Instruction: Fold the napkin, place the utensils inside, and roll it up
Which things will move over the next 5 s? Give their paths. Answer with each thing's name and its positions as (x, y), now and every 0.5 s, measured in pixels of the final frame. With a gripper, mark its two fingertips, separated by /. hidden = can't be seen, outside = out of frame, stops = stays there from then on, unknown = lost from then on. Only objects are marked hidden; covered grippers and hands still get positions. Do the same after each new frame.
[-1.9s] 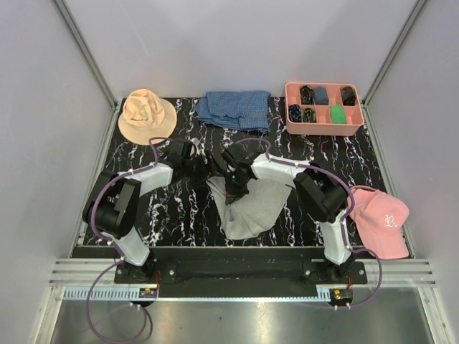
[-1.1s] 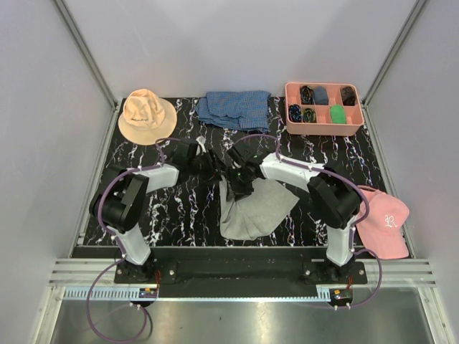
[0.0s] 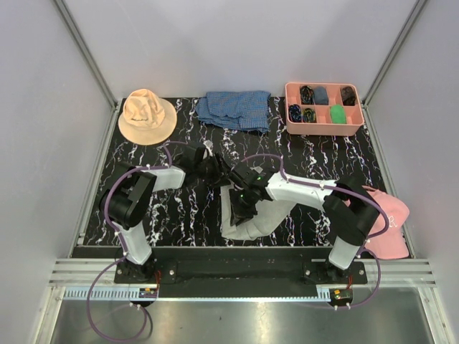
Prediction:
robot's left gripper: (231, 182)/(238, 176) (230, 172)/(241, 165) (214, 193)/(225, 186) (220, 201)/(227, 195) (224, 202)/(228, 199) (225, 203)/(229, 200) (224, 203)/(228, 200) (220, 200)/(226, 195) (215, 195)/(224, 189) (221, 180)/(231, 175) (223, 183)/(233, 179)
robot's right gripper: (231, 224)/(235, 224) (233, 227)/(236, 227) (234, 229)/(238, 229) (234, 229)/(238, 229) (231, 226)/(241, 226) (215, 211)/(230, 211) (219, 220)/(233, 219) (218, 219)/(230, 218) (219, 219)/(234, 218) (229, 221)/(246, 222) (243, 201)/(260, 206)

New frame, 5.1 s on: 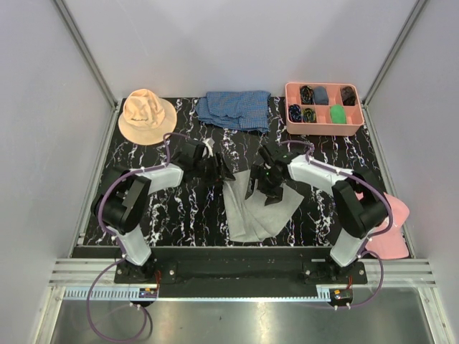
grey cloth napkin: (260, 204) (260, 199) (259, 185) (259, 183) (258, 183) (258, 183) (257, 183) (255, 182) (253, 177) (253, 178) (256, 181)
robot's left gripper: (224, 183)/(234, 178) (225, 183)/(235, 178) (224, 183)/(234, 177) (222, 180)/(233, 175) (225, 179)/(234, 174) (224, 180)/(234, 174) (225, 179)/(235, 173) (212, 174)/(226, 166) (203, 181)/(217, 174) (206, 183)/(219, 177) (212, 178)/(224, 172)
robot's right gripper: (247, 198)/(264, 204) (248, 190)/(265, 195) (245, 175)/(261, 177) (250, 175)/(267, 178) (264, 208)/(282, 217) (260, 211)/(275, 219) (261, 214)/(271, 219) (262, 215)/(266, 217) (265, 207)/(268, 209) (265, 207)/(268, 209) (268, 213)/(271, 214)

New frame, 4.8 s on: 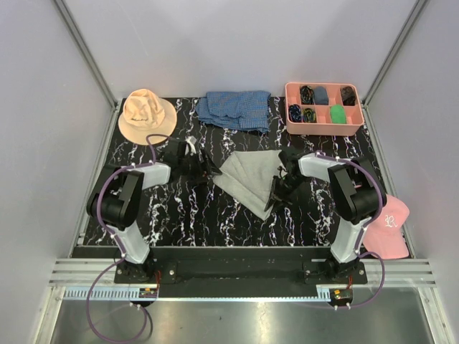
grey cloth napkin: (254, 180) (258, 182) (261, 184) (263, 185) (263, 185) (263, 185) (263, 185) (263, 186) (263, 186) (260, 193) (253, 207)
robot's left gripper: (209, 179)/(221, 173) (218, 179)/(229, 174) (222, 179)/(228, 176) (222, 179)/(228, 177) (222, 180)/(227, 177) (222, 179)/(227, 177) (222, 179)/(227, 177) (222, 179)/(227, 177) (221, 178)/(229, 175) (194, 170)/(209, 163) (194, 200)/(207, 192)
robot's right gripper: (266, 211)/(270, 212) (268, 214)/(271, 215) (268, 212)/(279, 216) (249, 181)/(265, 182) (238, 194)/(255, 190) (240, 202)/(256, 197) (237, 195)/(253, 188) (235, 203)/(250, 196) (242, 202)/(251, 198) (239, 208)/(239, 208) (229, 220)/(230, 220)

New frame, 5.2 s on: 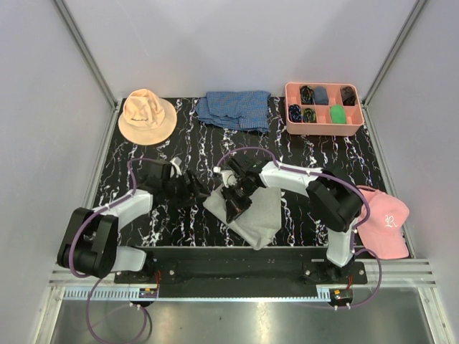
grey cloth napkin: (250, 213) (251, 215) (253, 216) (254, 216) (254, 216) (250, 208) (247, 203) (247, 203) (247, 202) (245, 197) (241, 209)
robot's left gripper: (197, 202)/(210, 193) (205, 204)/(217, 196) (209, 206)/(215, 202) (213, 206)/(213, 206) (212, 207)/(212, 207) (210, 209)/(210, 209) (207, 207)/(207, 207) (208, 203)/(208, 203) (208, 203)/(208, 203) (207, 202)/(207, 202) (190, 199)/(204, 192)
robot's right gripper: (229, 221)/(229, 221) (229, 225)/(229, 225) (231, 227)/(231, 227) (227, 219)/(239, 213) (236, 202)/(252, 202) (234, 197)/(250, 198) (236, 188)/(251, 186) (230, 218)/(241, 209) (227, 230)/(237, 219) (232, 219)/(237, 215) (228, 225)/(228, 225)

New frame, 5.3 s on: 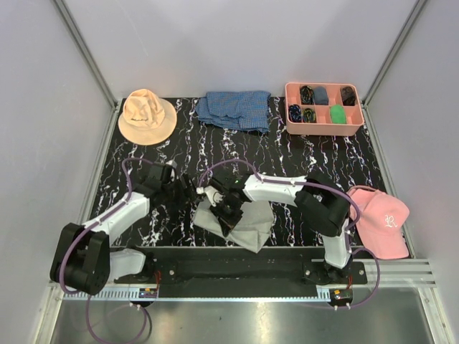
robot's left gripper: (186, 207)/(202, 199) (189, 217)/(204, 208) (195, 213)/(206, 206) (200, 213)/(200, 213) (199, 212)/(199, 212) (198, 213)/(198, 213) (198, 213)/(198, 213) (193, 211)/(202, 206) (183, 207)/(199, 199) (183, 213)/(199, 206) (187, 208)/(202, 202)
robot's right gripper: (226, 234)/(226, 234) (225, 231)/(225, 231) (225, 232)/(225, 232) (223, 228)/(226, 227) (220, 220)/(230, 209) (219, 234)/(228, 220) (218, 240)/(224, 228) (217, 233)/(217, 232) (221, 229)/(221, 229) (222, 227)/(222, 227) (224, 222)/(224, 222)

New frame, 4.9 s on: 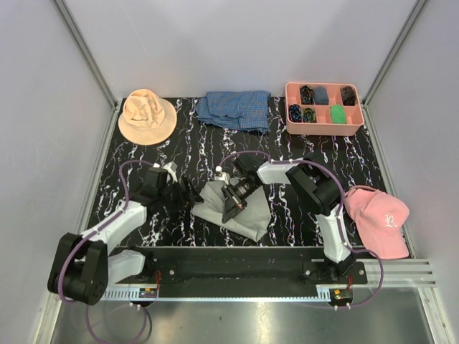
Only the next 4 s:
robot's left gripper: (187, 206)/(202, 200) (193, 204)/(204, 199) (203, 204)/(203, 204) (206, 202)/(206, 202) (207, 201)/(207, 201) (207, 202)/(207, 202) (185, 200)/(200, 192) (184, 208)/(199, 202) (193, 206)/(203, 202)
robot's right gripper: (224, 222)/(224, 222) (225, 222)/(225, 222) (225, 222)/(225, 222) (219, 202)/(227, 194) (217, 225)/(226, 211) (219, 221)/(222, 216) (219, 221)/(219, 221) stops

